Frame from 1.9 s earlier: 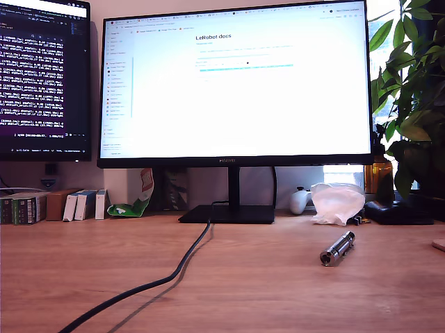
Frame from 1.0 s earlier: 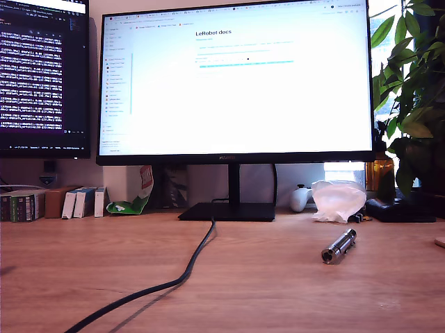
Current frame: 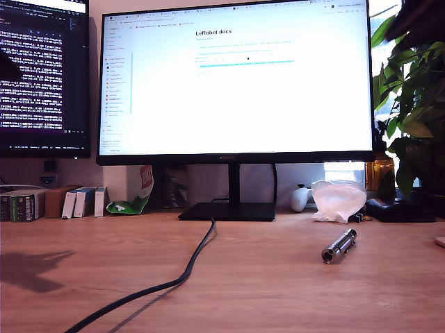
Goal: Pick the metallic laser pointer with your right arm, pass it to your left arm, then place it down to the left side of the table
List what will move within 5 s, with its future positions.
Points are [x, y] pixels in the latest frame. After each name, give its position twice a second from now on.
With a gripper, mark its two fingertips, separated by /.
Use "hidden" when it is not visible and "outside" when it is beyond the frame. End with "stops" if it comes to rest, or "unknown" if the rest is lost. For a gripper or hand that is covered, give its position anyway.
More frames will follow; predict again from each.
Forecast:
metallic laser pointer: [339, 246] [339, 246] [339, 246] [339, 246] [339, 246] [336, 245] [333, 243] stops
left gripper: [19, 79]/[22, 73] [23, 67]/[26, 61] [26, 64]/[29, 58] stops
right gripper: [385, 40]/[401, 43] [348, 95]/[366, 110] [301, 128]/[312, 133] [312, 168]/[330, 178] [324, 208]/[350, 222] [331, 242]/[367, 257] [310, 222]/[343, 236] [298, 217]/[327, 231] [303, 232]/[329, 244] [310, 237]/[330, 249] [313, 241]/[328, 251]

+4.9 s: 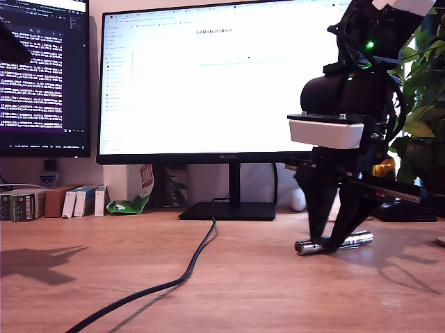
metallic laser pointer: [333, 243] [320, 232] [251, 145] [186, 62] hidden hidden hidden hidden hidden [97, 1] [69, 65]
left gripper: [29, 62]/[32, 57] [29, 62]/[32, 57] [38, 40]/[46, 29] [47, 17]/[59, 1] outside outside outside outside outside outside [75, 93]/[68, 86]
right gripper: [315, 242]/[331, 253] [305, 235]/[315, 243] [238, 139]/[245, 145] [177, 47]/[182, 51] outside outside outside outside outside outside [210, 10]/[213, 14]

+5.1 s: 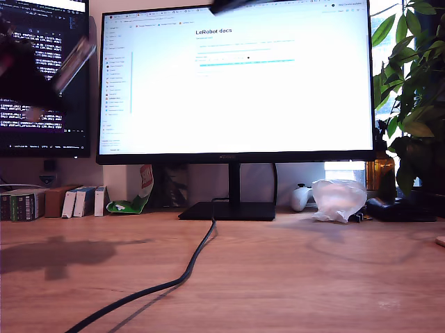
metallic laser pointer: [63, 79] [32, 164] [27, 202] [15, 233] [6, 257] [6, 264] [6, 264] [3, 267] [1, 270] stops
left gripper: [65, 113]/[58, 106] [7, 197]/[14, 189] [3, 230]/[9, 224] [1, 255]/[3, 249] [0, 272]/[0, 257] [0, 271]/[0, 253] outside outside outside outside outside
right gripper: [210, 10]/[213, 14] [241, 59]/[247, 63] [252, 68]/[258, 72] [254, 71]/[261, 75] [252, 70]/[259, 74] [251, 69]/[257, 73] [268, 8]/[274, 11] outside outside outside outside

